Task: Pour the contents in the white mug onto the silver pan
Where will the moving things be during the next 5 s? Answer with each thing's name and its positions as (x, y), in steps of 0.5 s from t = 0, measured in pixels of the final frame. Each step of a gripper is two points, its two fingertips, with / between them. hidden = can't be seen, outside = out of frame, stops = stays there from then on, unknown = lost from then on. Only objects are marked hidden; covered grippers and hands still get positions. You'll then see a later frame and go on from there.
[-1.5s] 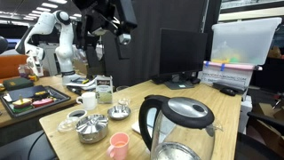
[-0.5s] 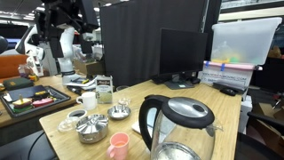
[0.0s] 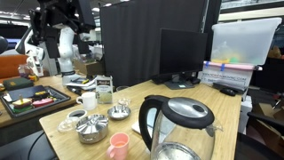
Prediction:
gripper: (83, 53)/(56, 57) (80, 55)/(55, 59) (61, 59)/(42, 62) (62, 57)/(42, 60) (41, 59)/(22, 59) (35, 62)/(14, 62) (30, 63)/(10, 62) (32, 71)/(24, 68) (32, 70)/(24, 68) (40, 72)/(36, 69) (46, 83)/(46, 80)

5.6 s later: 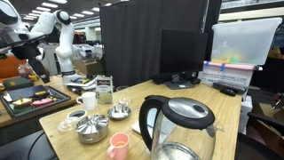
white mug: (88, 101) (88, 101) (88, 101) (88, 101) (88, 101) (88, 101) (88, 101) (88, 101) (88, 99) (88, 97) (89, 95)
gripper: (48, 82)/(48, 79) (57, 85)/(57, 82) (68, 89)/(67, 86) (68, 89)/(67, 86) (70, 99)/(70, 94) (75, 99)/(76, 94) (76, 102)/(78, 97) (80, 101)/(82, 97) (80, 102)/(81, 100) (79, 101)/(80, 100) (80, 95)/(80, 94)

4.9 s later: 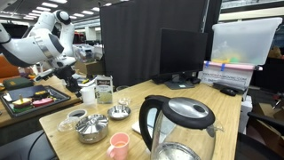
white mug: (87, 96) (92, 92) (97, 89) (98, 94) (99, 96) (98, 96) (104, 96) (106, 98) (106, 99) (101, 98) (101, 99)
gripper: (80, 97)/(80, 96) (79, 94)/(80, 93) (87, 87)/(87, 87) (90, 92)/(90, 91) (90, 94)/(91, 93) (90, 94)/(90, 93) (98, 91)/(98, 90) (99, 95)/(100, 94) (99, 95)/(100, 94) (94, 95)/(95, 94) (93, 95)/(94, 94)

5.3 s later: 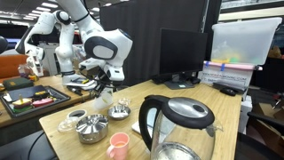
white mug: (102, 100) (102, 100) (103, 100) (103, 99) (104, 99) (104, 98) (105, 97) (106, 94) (106, 93) stops
gripper: (96, 97)/(97, 96) (97, 96)/(98, 95) (96, 95)/(97, 94) (99, 89)/(100, 89) (101, 90)/(102, 89) (103, 90)/(104, 90) (103, 90)/(105, 90) (106, 86)/(107, 86) (108, 86)/(110, 85) stops

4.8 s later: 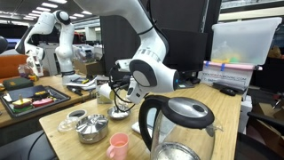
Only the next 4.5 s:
white mug: (107, 92) (109, 94) (110, 95) (110, 95) (110, 96) (109, 98) (107, 100) (106, 102) (98, 104) (98, 105)
gripper: (110, 84)/(111, 84) (111, 87)/(112, 87) (112, 88)/(113, 87) (112, 88)/(113, 88) (112, 89)/(113, 88) (111, 91)/(112, 90) (107, 93)/(108, 92) (102, 95)/(103, 94) (90, 100)/(91, 99) (88, 108)/(89, 105)

